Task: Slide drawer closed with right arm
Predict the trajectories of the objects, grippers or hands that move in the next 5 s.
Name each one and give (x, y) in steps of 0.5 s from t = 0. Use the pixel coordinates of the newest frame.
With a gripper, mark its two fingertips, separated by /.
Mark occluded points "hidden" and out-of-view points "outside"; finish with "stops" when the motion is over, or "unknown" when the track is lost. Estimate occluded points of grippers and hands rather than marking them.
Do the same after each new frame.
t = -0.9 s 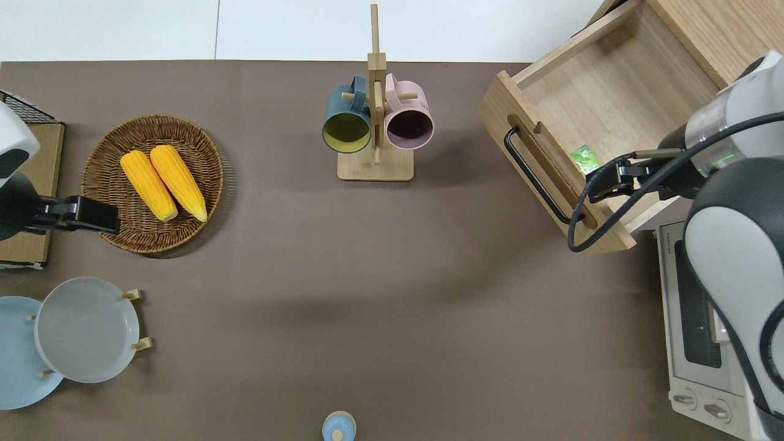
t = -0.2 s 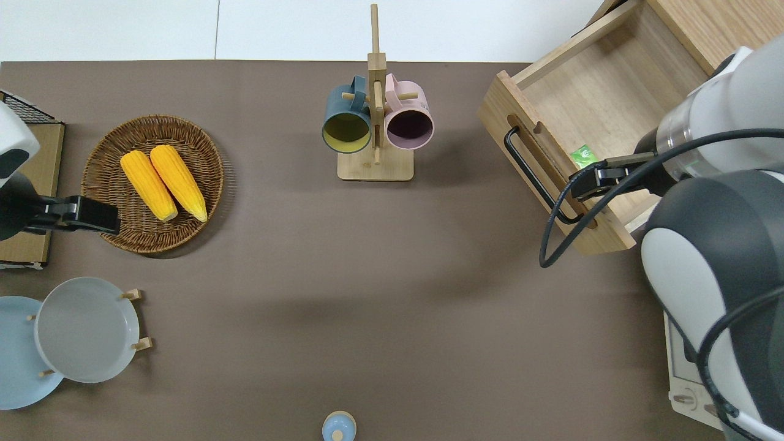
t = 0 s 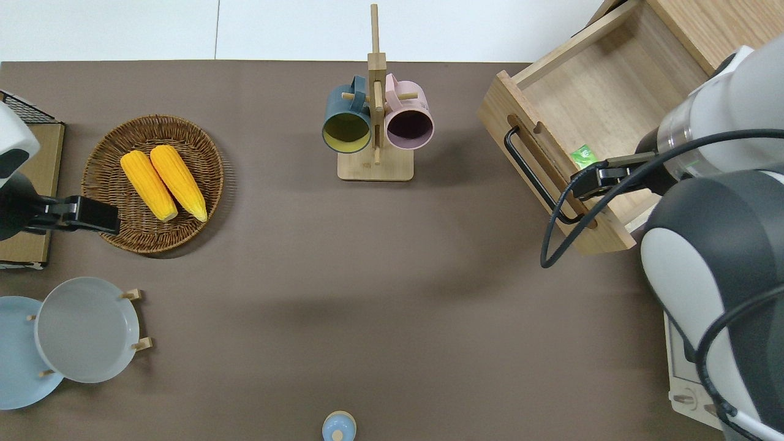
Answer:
wooden drawer with black handle: (616, 125) (616, 125) (616, 125) (616, 125) (616, 125) (616, 125) (616, 125) (616, 125) (616, 125) (634, 113) (641, 108)
right gripper: (572, 181)/(575, 195) (590, 178)/(593, 191) (595, 175)/(598, 189) (561, 191)/(563, 204) (522, 197)/(524, 209) (484, 202)/(484, 214) (480, 194)/(481, 206) (506, 175)/(511, 185) (538, 156)/(545, 166) (567, 142)/(574, 152) (575, 138)/(582, 148)

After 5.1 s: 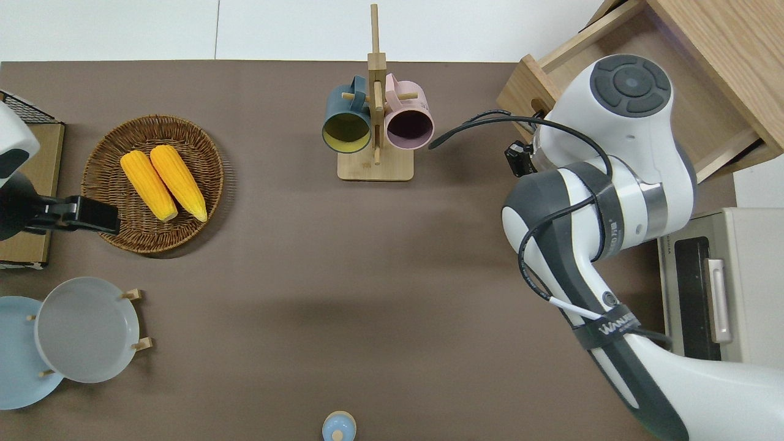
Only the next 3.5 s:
wooden drawer with black handle: (642, 108) (673, 87) (704, 66) (734, 47) stops
right gripper: (576, 137)/(583, 147) (609, 120)/(617, 129) (643, 102)/(650, 112) (670, 87)/(678, 97) (616, 112)/(624, 122) (564, 138)/(571, 148) (537, 185)/(541, 196) (557, 208)/(560, 221)

